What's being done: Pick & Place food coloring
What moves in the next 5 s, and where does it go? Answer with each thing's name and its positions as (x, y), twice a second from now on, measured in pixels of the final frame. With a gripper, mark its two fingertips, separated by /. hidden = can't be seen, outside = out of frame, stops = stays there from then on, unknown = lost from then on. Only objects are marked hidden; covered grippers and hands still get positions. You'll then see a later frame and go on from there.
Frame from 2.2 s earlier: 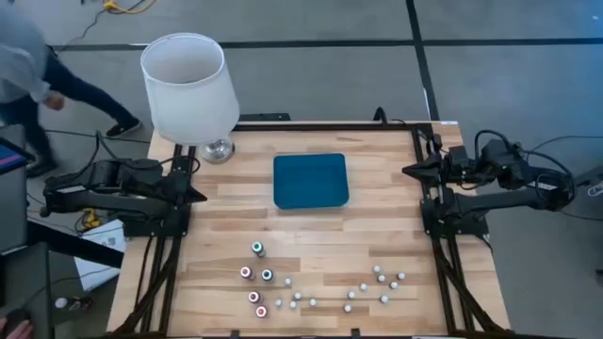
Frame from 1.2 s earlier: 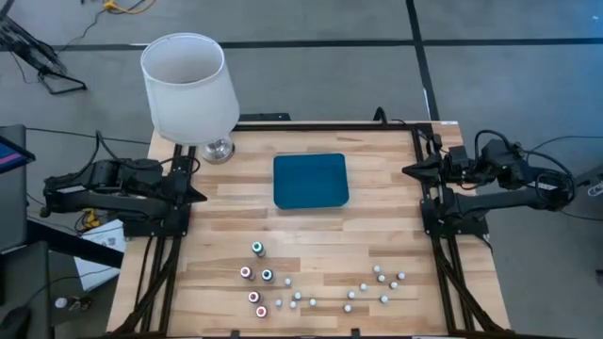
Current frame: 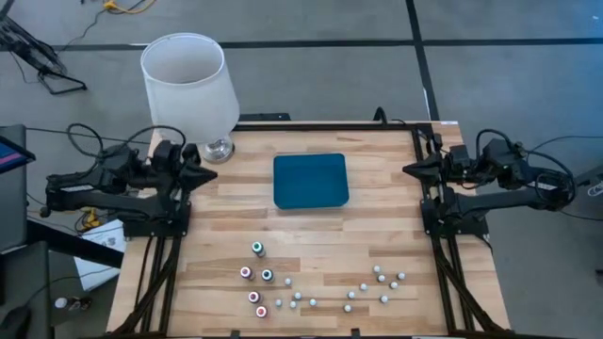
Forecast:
robot's left gripper: (221, 174)/(221, 174) (235, 162)/(235, 162) (251, 179)/(251, 179) (256, 224)/(256, 224) (240, 252)/(240, 252) (245, 242)/(245, 242) (250, 244)/(250, 252) (257, 244)/(256, 252) stops
robot's right gripper: (401, 169)/(401, 169) (405, 163)/(405, 163) (385, 166)/(385, 166) (349, 189)/(349, 189) (335, 215)/(332, 207) (329, 218)/(327, 210) stops

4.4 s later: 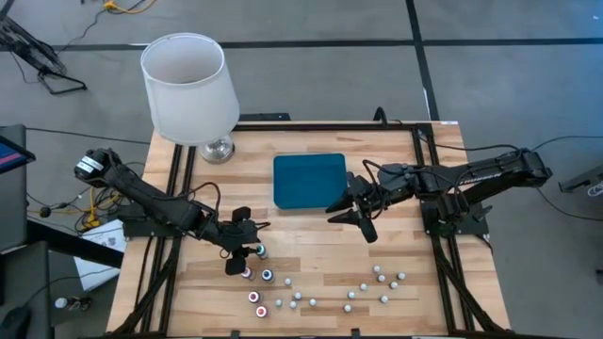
green food coloring bottle: (261, 251) (261, 251) (261, 251) (261, 252) (260, 252) (260, 252) (260, 252) (261, 251) (264, 247) (267, 243) (273, 229)
robot's left gripper: (260, 243)/(259, 251) (260, 242)/(259, 250) (260, 242)/(259, 250) (263, 245)/(262, 254) (261, 240)/(260, 248) (259, 243)/(258, 251) (260, 243)/(259, 251) (259, 245)/(259, 248) (259, 245)/(259, 247) (262, 240)/(262, 242) (273, 220)/(273, 222)

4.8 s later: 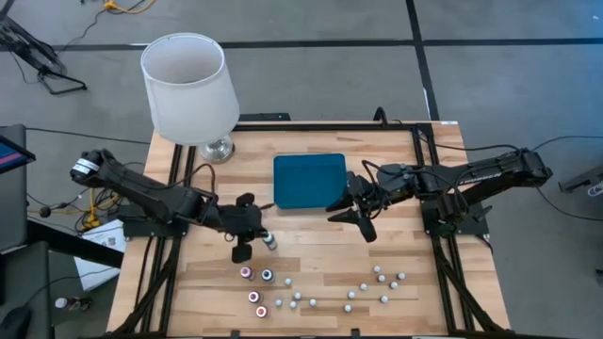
green food coloring bottle: (269, 240) (279, 213) (288, 185) hidden hidden hidden hidden hidden hidden (282, 166) (282, 166)
robot's left gripper: (268, 232)/(268, 234) (279, 195)/(279, 196) (285, 170)/(286, 171) (289, 159)/(290, 161) (283, 156)/(284, 157) (281, 158)/(282, 159) (281, 157)/(282, 159) (279, 154)/(282, 159) (288, 152)/(291, 158) (267, 199)/(266, 207) (245, 210)/(245, 218)
robot's right gripper: (328, 219)/(326, 212) (328, 220)/(327, 212) (327, 216)/(326, 208) (327, 216)/(326, 208) (327, 216)/(326, 209) (327, 216)/(326, 209) (327, 216)/(326, 209) (327, 216)/(326, 209) (329, 219)/(328, 212) (324, 221)/(323, 214) (301, 247)/(298, 240)

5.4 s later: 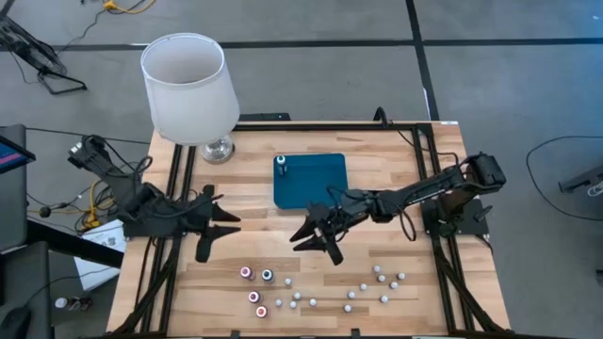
pink food coloring bottle: (248, 273) (248, 273) (248, 273) (248, 273) (248, 273) (248, 274) (249, 275) (253, 265) (259, 245) (268, 216) (286, 190)
robot's left gripper: (241, 221)/(241, 229) (237, 224)/(236, 230) (232, 252)/(230, 258) (244, 265)/(242, 272) (246, 267)/(245, 274) (247, 268)/(245, 275) (247, 268)/(247, 271) (251, 259)/(251, 261) (256, 240)/(256, 242) (265, 213)/(266, 215) (283, 177)/(283, 179)
robot's right gripper: (294, 249)/(291, 242) (282, 263)/(279, 256) (267, 256)/(265, 248) (302, 246)/(300, 238) (315, 241)/(314, 233) (315, 242)/(314, 234) (315, 242)/(314, 234) (316, 242)/(314, 234) (317, 241)/(317, 233) (320, 241)/(320, 233) (331, 241)/(331, 232)

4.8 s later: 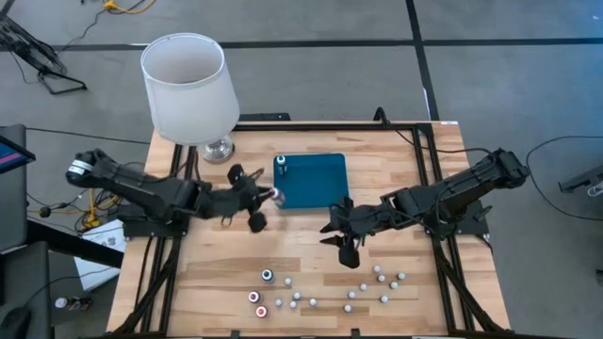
pink food coloring bottle: (277, 196) (301, 181) (301, 164) (297, 156) (293, 158) (293, 159) hidden hidden hidden hidden (291, 163)
robot's left gripper: (274, 189)/(274, 191) (299, 173)/(300, 174) (305, 152)/(306, 153) (298, 153)/(299, 154) (293, 150)/(294, 151) (297, 158)/(297, 160) (295, 155)/(297, 157) (291, 153)/(294, 157) (292, 145)/(297, 152) (285, 156)/(287, 164) (257, 193)/(259, 202)
robot's right gripper: (322, 242)/(321, 233) (350, 230)/(350, 221) (357, 208)/(359, 200) (355, 200)/(357, 192) (354, 201)/(356, 193) (353, 201)/(356, 193) (354, 202)/(357, 194) (354, 202)/(357, 194) (354, 202)/(357, 194) (337, 220)/(337, 211) (303, 257)/(299, 248)

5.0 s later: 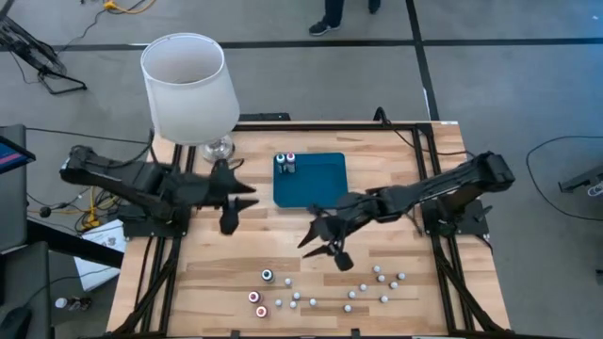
robot's left gripper: (257, 193)/(259, 202) (243, 247)/(242, 257) (250, 260)/(249, 270) (262, 264)/(261, 274) (266, 265)/(264, 274) (269, 269)/(267, 278) (268, 268)/(266, 276) (268, 270)/(267, 274) (271, 266)/(270, 270) stops

